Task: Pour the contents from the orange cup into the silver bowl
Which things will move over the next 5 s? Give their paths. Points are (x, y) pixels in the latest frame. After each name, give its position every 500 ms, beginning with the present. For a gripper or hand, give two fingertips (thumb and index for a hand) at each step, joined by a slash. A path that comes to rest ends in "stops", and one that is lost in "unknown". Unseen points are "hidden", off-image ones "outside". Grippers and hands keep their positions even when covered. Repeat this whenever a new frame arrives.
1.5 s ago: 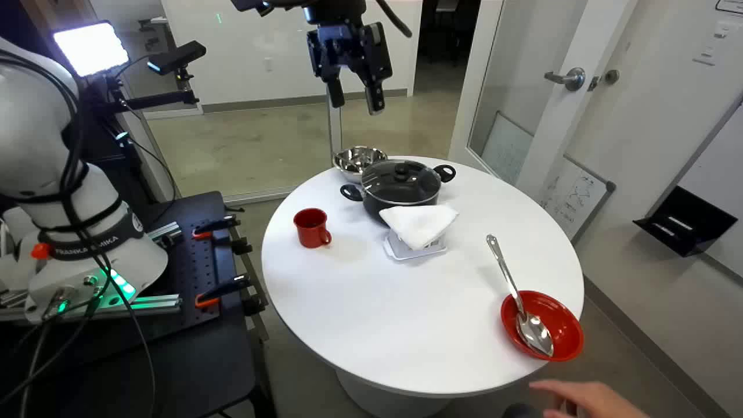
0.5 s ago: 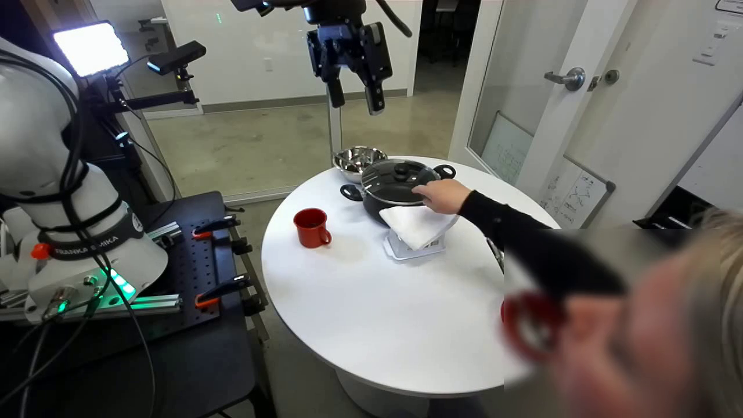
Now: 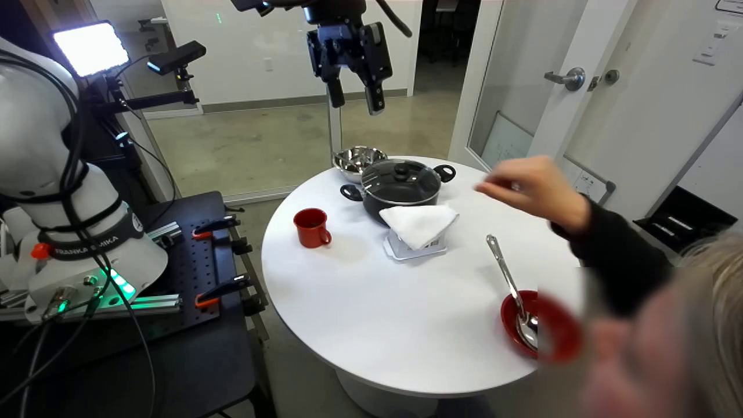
white folded cloth: (418, 223) (418, 223) (418, 223) (418, 223) (418, 223) (418, 223) (418, 223) (418, 223) (440, 221) (464, 219) (482, 217)
clear plastic container: (414, 240) (414, 240) (414, 240) (414, 240) (414, 240) (414, 240) (414, 240) (414, 240) (436, 238) (459, 235) (476, 233)
human hand: (475, 188)/(485, 179) outside outside outside outside outside outside (390, 233)/(401, 216) outside outside outside

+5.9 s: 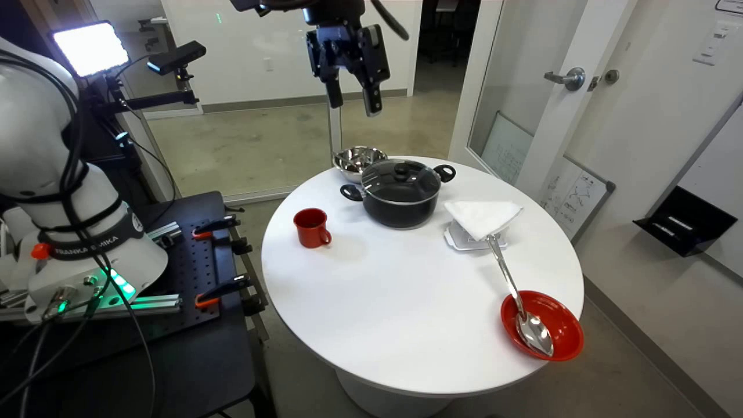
gripper: (377, 115)/(342, 108) (309, 134)/(296, 113) (297, 151)/(295, 137) (291, 165)/(295, 150) (286, 170)/(287, 156) (308, 199)/(312, 178) (306, 215)/(301, 196) (304, 223)/(295, 206) (323, 225)/(317, 206) (317, 235)/(311, 217) (316, 235)/(311, 217)

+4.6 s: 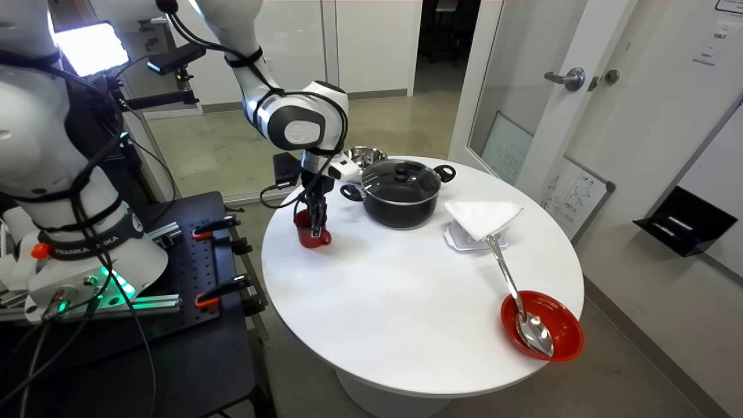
gripper: (317, 235)/(311, 217) (314, 234)/(309, 215) (308, 230)/(304, 210) (316, 240)/(314, 219) (309, 244)/(310, 222) (308, 251)/(310, 228) (311, 257)/(313, 233) (313, 258)/(315, 240) (314, 254)/(314, 249) (315, 249)/(315, 247) (314, 241)/(314, 239)

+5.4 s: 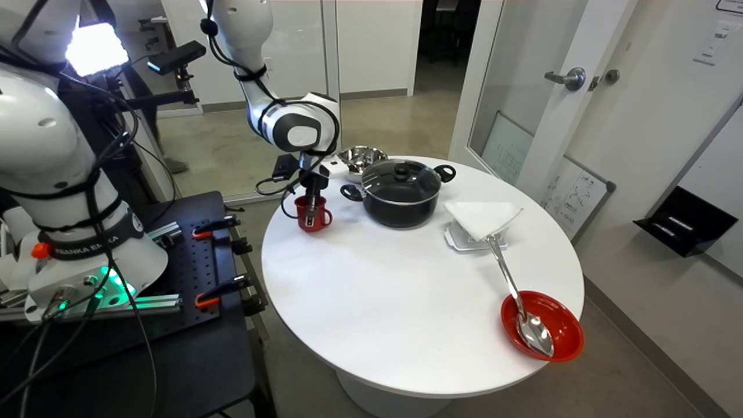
orange-red cup: (312, 214) (317, 194) (315, 174) (323, 159) (326, 155) (328, 152) (341, 151) (343, 143) (353, 139) (358, 147) (361, 142)
gripper: (310, 226)/(310, 224) (317, 205)/(317, 204) (317, 185)/(316, 184) (324, 169)/(324, 168) (332, 160)/(331, 160) (331, 161)/(331, 160) (345, 160)/(344, 159) (350, 149)/(349, 149) (360, 138)/(359, 138) (367, 150)/(366, 150) (370, 144)/(369, 145)

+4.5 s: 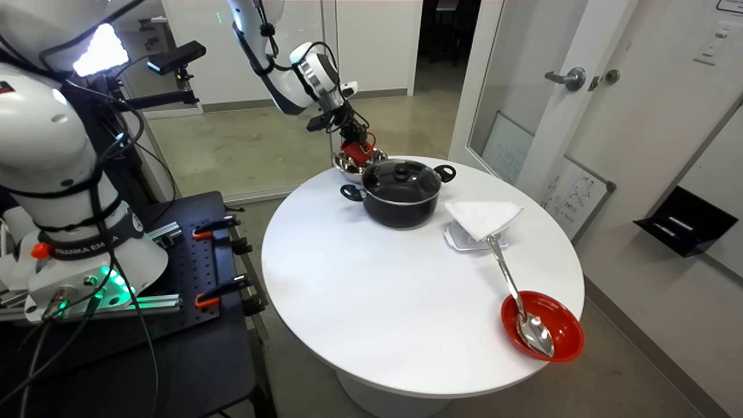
orange-red cup: (359, 149) (361, 142) (364, 138) (365, 137) (363, 137) (361, 137) (361, 133) (361, 130) (356, 128) (351, 128) (349, 129)
gripper: (367, 151)/(366, 151) (370, 143)/(369, 144) (374, 136)/(373, 136) (376, 133)/(375, 134) (375, 133)/(374, 134) (370, 132)/(369, 134) (368, 126)/(367, 127) (368, 121)/(368, 122) (361, 120)/(361, 121) (355, 118)/(355, 119) (352, 119)/(352, 121)

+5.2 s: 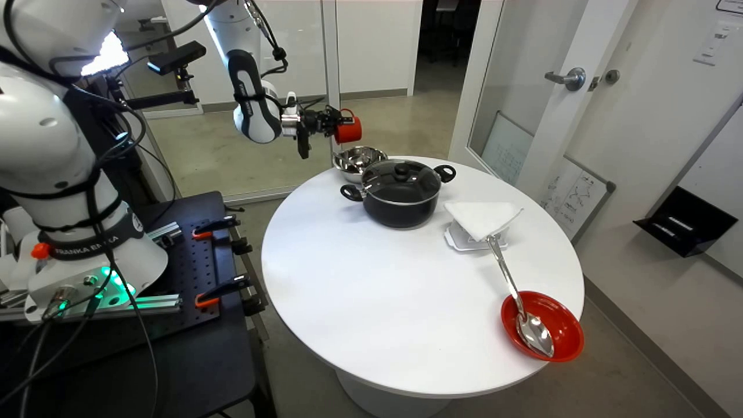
orange-red cup: (348, 129) (348, 129) (348, 129) (348, 129) (356, 127) (360, 127) (361, 130) (364, 128) (366, 127) stops
gripper: (353, 119)/(353, 121) (353, 119)/(352, 121) (353, 119)/(352, 121) (353, 119)/(352, 121) (357, 117)/(357, 119) (370, 118)/(370, 120) (365, 119)/(365, 121) (366, 115)/(366, 117) (369, 112)/(369, 114) stops

